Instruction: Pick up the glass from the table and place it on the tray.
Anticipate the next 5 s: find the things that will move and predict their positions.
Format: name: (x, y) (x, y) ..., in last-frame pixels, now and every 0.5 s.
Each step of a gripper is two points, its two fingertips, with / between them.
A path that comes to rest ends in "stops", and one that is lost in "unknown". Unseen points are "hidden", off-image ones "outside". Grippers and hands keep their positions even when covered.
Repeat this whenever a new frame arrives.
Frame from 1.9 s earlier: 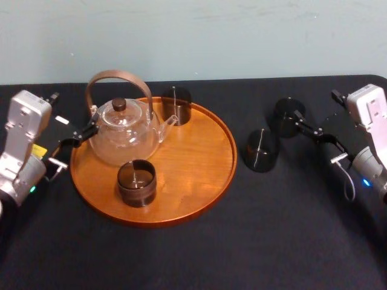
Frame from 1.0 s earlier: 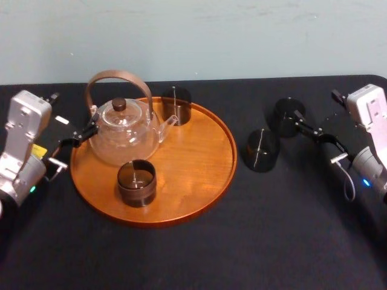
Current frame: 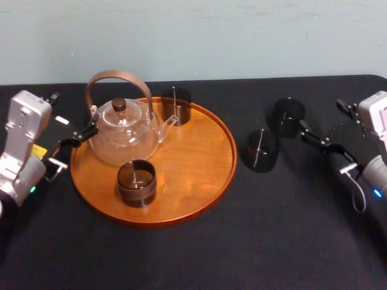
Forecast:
smoky glass cup: (262, 150) (262, 150) (262, 150) (262, 150) (262, 150) (262, 150) (259, 150) (258, 150) (257, 150) (256, 146) (254, 141)
robot's right gripper: (304, 125)/(338, 107) (294, 143)/(328, 121) (273, 157)/(303, 136) (267, 160)/(297, 140) (263, 162)/(292, 143) (260, 159)/(288, 141) (249, 157)/(276, 139) (247, 156)/(274, 138) (248, 155)/(272, 139) (249, 154)/(273, 138) (249, 147)/(273, 130)

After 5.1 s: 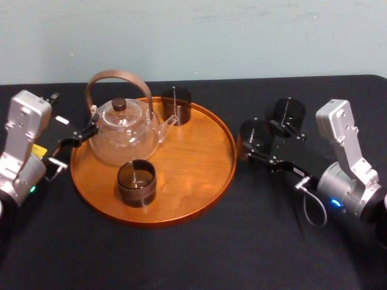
smoky glass cup: (254, 140) (226, 141) (204, 148) (190, 161) (185, 167) (182, 171) (180, 174) (178, 178) stops
robot's right gripper: (246, 146)/(270, 127) (216, 148)/(240, 126) (195, 156)/(218, 133) (181, 170)/(204, 145) (176, 177)/(198, 152) (172, 180)/(193, 155) (169, 185)/(190, 160) (170, 186)/(191, 161) (169, 187)/(193, 160) (177, 187)/(202, 161) (194, 194)/(218, 166)

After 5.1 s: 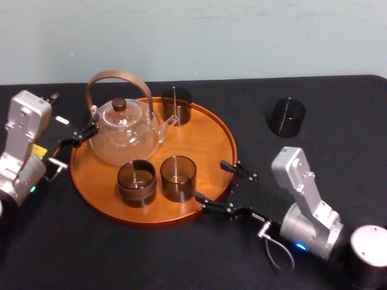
robot's right gripper: (198, 195)/(222, 167) (227, 183)/(253, 158) (262, 161)/(291, 142) (284, 155)/(314, 140) (301, 140)/(331, 129) (301, 132)/(331, 122) (288, 126)/(317, 117) (285, 120)/(313, 111) (280, 119)/(307, 110) (274, 115)/(301, 106) (273, 115)/(301, 105)

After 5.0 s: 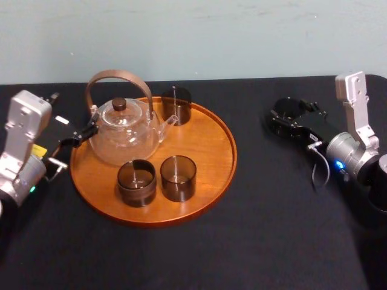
smoky glass cup: (287, 117) (286, 117) (286, 117) (286, 117) (286, 116) (284, 111) (269, 108) (247, 112) (231, 119) (215, 125) (209, 128)
robot's right gripper: (273, 115)/(301, 105) (275, 114)/(300, 106) (275, 114)/(300, 106) (275, 114)/(300, 106) (276, 113)/(301, 106) (271, 108)/(297, 98) (257, 106)/(283, 93) (232, 111)/(257, 96) (211, 118)/(235, 103) (200, 125)/(224, 110) (197, 129)/(220, 114)

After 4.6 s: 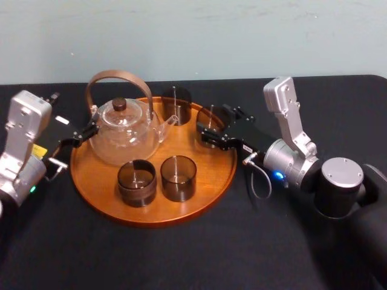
smoky glass cup: (212, 126) (209, 129) (206, 131) (205, 133) stops
robot's right gripper: (200, 126)/(223, 111) (196, 129)/(219, 114) (193, 131)/(216, 116) (193, 133)/(216, 118) (193, 134)/(215, 118) (192, 134)/(217, 118) (192, 134)/(217, 117) (195, 135)/(221, 119) (201, 133)/(227, 115) (230, 129)/(258, 110) (270, 121)/(300, 106)

